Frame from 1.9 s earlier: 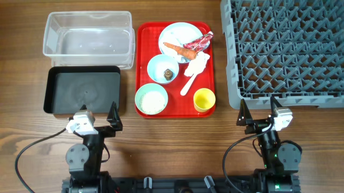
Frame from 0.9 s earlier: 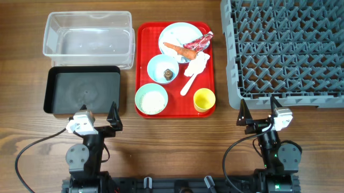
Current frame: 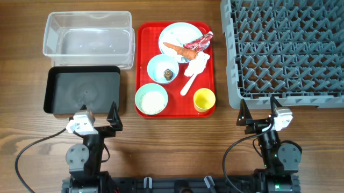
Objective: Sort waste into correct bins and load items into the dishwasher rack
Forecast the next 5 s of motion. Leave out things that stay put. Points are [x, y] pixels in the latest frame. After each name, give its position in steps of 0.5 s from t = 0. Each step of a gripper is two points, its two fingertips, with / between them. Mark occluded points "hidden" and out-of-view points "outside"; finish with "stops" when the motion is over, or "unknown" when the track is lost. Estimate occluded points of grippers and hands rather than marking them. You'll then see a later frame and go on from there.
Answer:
robot's left gripper: [86, 105]/[113, 103] [86, 105]/[113, 103] [86, 105]/[113, 103] [83, 101]/[111, 99] [73, 83]/[103, 79] [95, 60]/[125, 59] [125, 67]/[152, 70] [131, 57]/[157, 56] [164, 93]/[176, 93] [164, 96]/[170, 96] [166, 95]/[166, 95]
robot's right gripper: [243, 99]/[271, 97] [243, 99]/[271, 97] [243, 99]/[271, 97] [257, 93]/[288, 91] [262, 60]/[299, 54] [251, 30]/[285, 21] [247, 31]/[280, 21] [244, 37]/[275, 28] [242, 43]/[272, 36] [242, 46]/[271, 39] [242, 46]/[272, 39]

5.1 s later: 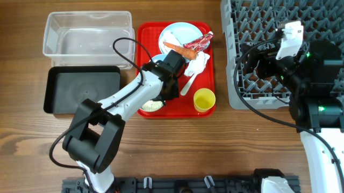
green bowl: [150, 96] [149, 96] [148, 94] [102, 85] [85, 83] [82, 80] [83, 77] [80, 78] [81, 79] [93, 75] [143, 80]
white rice: [152, 100] [151, 100] [149, 96] [103, 86] [83, 91] [81, 95] [83, 98] [82, 99] [82, 99] [82, 98] hidden
robot's left gripper: [165, 95]/[167, 95] [165, 98]/[165, 98] [162, 90]/[162, 90] [113, 74]/[113, 74] [86, 77]/[86, 77] [87, 78]/[88, 78] [78, 73]/[78, 73] [72, 74]/[72, 74] [71, 74]/[71, 74] [79, 65]/[79, 65] [162, 81]/[162, 81]
robot's right gripper: [242, 46]/[272, 39] [242, 48]/[272, 42] [242, 48]/[272, 42] [242, 48]/[272, 42] [242, 48]/[272, 42] [241, 52]/[269, 46] [240, 55]/[268, 50] stops

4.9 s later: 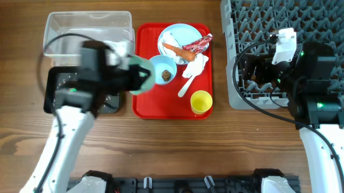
green bowl: [140, 75] [154, 101] stops
light blue bowl: [161, 70] [161, 70] [161, 70] [161, 70] [161, 69] [157, 65] [128, 68] [99, 87] [99, 75] [132, 52] [148, 62]
brown food lump: [166, 76] hidden hidden hidden hidden hidden hidden [95, 91] [84, 98] hidden [83, 98]
robot's left gripper: [148, 72]/[148, 72] [172, 105]/[172, 105] [167, 80]/[187, 86] [171, 62]/[186, 68] [177, 67]/[181, 68] [177, 70]/[177, 70] [132, 63]/[133, 63] [102, 76]/[102, 76] [88, 72]/[88, 72] [128, 48]/[128, 48] [167, 64]/[167, 64]

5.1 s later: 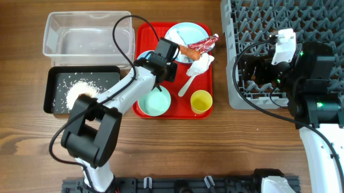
carrot: [185, 50] [185, 50] [187, 50] [188, 50] [188, 55] [188, 57] [190, 57] [190, 57] [190, 57] [189, 57] [184, 59]
red wrapper: [204, 44] [204, 44] [205, 44] [206, 43] [206, 51] [206, 60] [206, 60] [206, 60] [206, 60] [204, 57] [200, 50]
crumpled white napkin: [176, 44] [176, 44] [177, 45] [178, 46] [176, 51] [179, 53] [181, 53] [181, 53] [181, 53] [176, 51] [149, 40]
crumpled white napkin: [200, 65] [200, 65] [201, 64] [203, 64] [200, 71] [194, 78] [194, 78] [194, 78] [194, 78] [195, 78] [199, 77]
light blue plate: [187, 42] [187, 42] [187, 43] [187, 44] [187, 50] stops
robot's left gripper: [166, 68]/[166, 68] [161, 48]/[182, 54] [176, 40]/[197, 41] [180, 45]/[195, 46] [179, 54]/[198, 55] [186, 57]/[193, 57] [187, 43]/[197, 44] [176, 47]/[190, 48] [175, 50]/[180, 50] [178, 42]/[178, 42] [141, 22]/[141, 22]

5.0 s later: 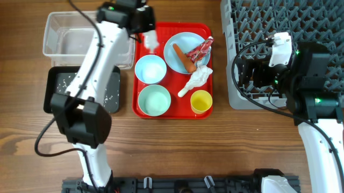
carrot: [184, 59] [184, 59] [184, 59] [184, 59] [184, 59] [184, 59] [184, 59] [184, 59] [184, 59] [181, 57] [152, 46]
red wrapper: [200, 50] [200, 50] [200, 50] [200, 50] [200, 49] [156, 10] [126, 31] [112, 43] [112, 43] [112, 43] hidden
crumpled white napkin: [151, 40] [114, 42] [106, 39] stops
robot's left gripper: [146, 23]/[146, 23] [90, 31]/[101, 25] [150, 21]/[174, 25] [186, 47]/[205, 58] [197, 50]/[198, 51] [166, 23]/[166, 23] [100, 39]/[121, 31] [160, 43]/[180, 41] [179, 62]/[193, 56] [185, 58]/[188, 57] [153, 43]/[156, 41]

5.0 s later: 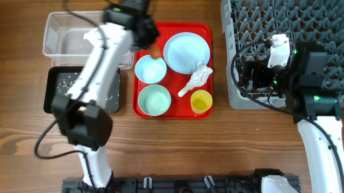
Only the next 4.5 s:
carrot: [150, 46] [66, 72] [80, 90] [96, 90] [98, 90] [94, 89] stops
crumpled white napkin: [199, 77] [199, 77] [199, 77] [200, 77] [200, 77] [200, 77] [200, 77] [200, 77] [200, 77] [202, 69]
robot's left gripper: [146, 42]/[150, 40] [65, 74]/[68, 70] [80, 91]/[83, 88] [93, 92]/[96, 86] [87, 90]/[96, 75] [132, 47]/[150, 41] [191, 50]/[209, 53] [195, 70]/[207, 74] [200, 72]/[201, 72] [203, 61]/[205, 61]
robot's right gripper: [237, 64]/[264, 61] [237, 64]/[264, 60] [235, 65]/[262, 61] [235, 64]/[262, 61] [235, 64]/[262, 61] [235, 56]/[261, 53] [250, 50]/[279, 50] [251, 54]/[279, 55] stops

